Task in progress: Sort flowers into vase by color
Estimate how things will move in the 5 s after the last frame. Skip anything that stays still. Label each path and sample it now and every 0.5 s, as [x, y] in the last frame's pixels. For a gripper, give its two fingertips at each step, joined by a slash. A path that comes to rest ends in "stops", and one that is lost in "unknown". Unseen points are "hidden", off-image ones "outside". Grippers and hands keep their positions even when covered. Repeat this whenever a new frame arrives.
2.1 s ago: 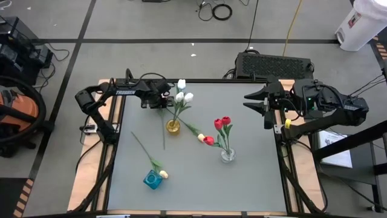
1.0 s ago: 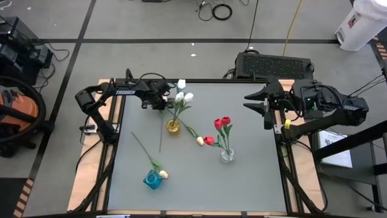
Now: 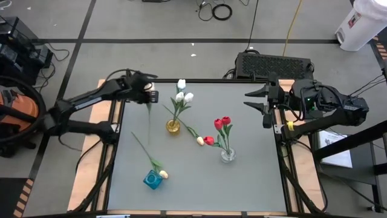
peach tulip: [149, 109] [141, 107] [131, 115] [121, 124] [114, 132] [117, 143] [122, 152] [135, 152] [148, 151] [149, 153] [151, 156]
robot's left gripper: [150, 100]/[150, 100] [145, 100]/[145, 100] [135, 111]/[135, 111] [122, 120]/[122, 120] [112, 134]/[112, 134] [102, 159]/[102, 159] [123, 153]/[123, 153] [142, 150]/[142, 150] [149, 151]/[149, 152] [149, 153]/[149, 153] [150, 156]/[150, 156]

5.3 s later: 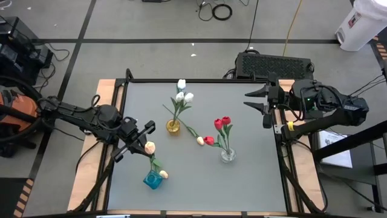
peach tulip: [152, 157] [155, 160] [159, 162] [161, 162] [161, 162] [171, 168] stops
robot's left gripper: [152, 157]/[152, 157] [156, 160]/[156, 160] [161, 163]/[161, 163] [163, 163]/[163, 163] [165, 161]/[164, 162] [166, 160]/[161, 165] [162, 158]/[154, 166] [146, 147]/[139, 155] [139, 149]/[132, 157] [142, 146]/[136, 154] [146, 150]/[141, 157]

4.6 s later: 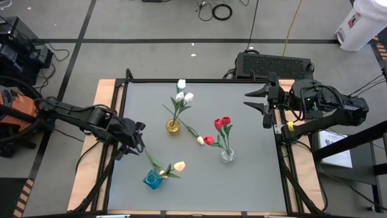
robot's left gripper: [144, 147]/[138, 155] [147, 150]/[141, 157] [149, 152]/[144, 159] [159, 156]/[154, 163] [154, 156]/[150, 163] [155, 157]/[151, 164] [155, 156]/[152, 163] [154, 160]/[149, 167] [152, 158]/[148, 165] [152, 159]/[149, 163] [151, 161]/[151, 161]

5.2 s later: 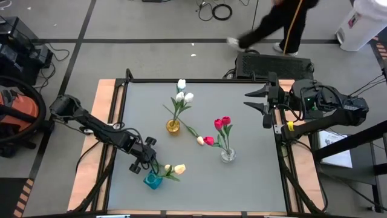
peach tulip: [155, 157] [158, 148] [161, 138] [146, 126] [119, 114] [124, 122] [128, 130] [133, 137] [139, 142] [145, 147] [150, 151]
robot's left gripper: [152, 160]/[151, 161] [158, 154]/[158, 154] [162, 142]/[162, 142] [154, 125]/[154, 125] [126, 122]/[125, 122] [119, 131]/[119, 131] [128, 141]/[128, 142] [137, 148]/[136, 149] [141, 154]/[141, 154] [146, 159]/[145, 159] [152, 162]/[151, 162]

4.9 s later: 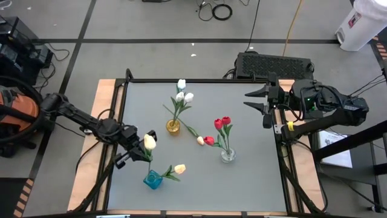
peach tulip: [149, 151] [154, 154] [157, 157] [158, 158] [158, 158] [159, 158] [159, 158] [159, 162] [158, 169] [157, 173] [157, 173]
robot's left gripper: [151, 162]/[151, 162] [155, 164]/[155, 164] [158, 165]/[158, 165] [159, 165]/[158, 166] [159, 165]/[158, 166] [159, 165]/[158, 167] [161, 163]/[154, 170] [160, 167]/[152, 174] [159, 171]/[151, 177] [160, 163]/[153, 170] [150, 146]/[144, 154]

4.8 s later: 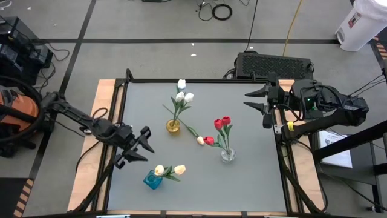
robot's left gripper: [154, 154]/[148, 162] [144, 139]/[138, 147] [133, 125]/[128, 134] [121, 115]/[115, 124] [133, 124]/[128, 134] [131, 124]/[125, 134] [131, 122]/[126, 132] [135, 103]/[133, 111] [135, 100]/[134, 108] [135, 94]/[135, 101] [145, 99]/[145, 106]
robot's right gripper: [243, 103]/[244, 96] [243, 103]/[244, 96] [243, 103]/[244, 96] [243, 103]/[244, 96] [243, 103]/[244, 96] [243, 103]/[244, 96] [243, 103]/[244, 96] [243, 102]/[244, 96] [240, 85]/[242, 81] [244, 76]/[248, 75] [234, 73]/[238, 72]

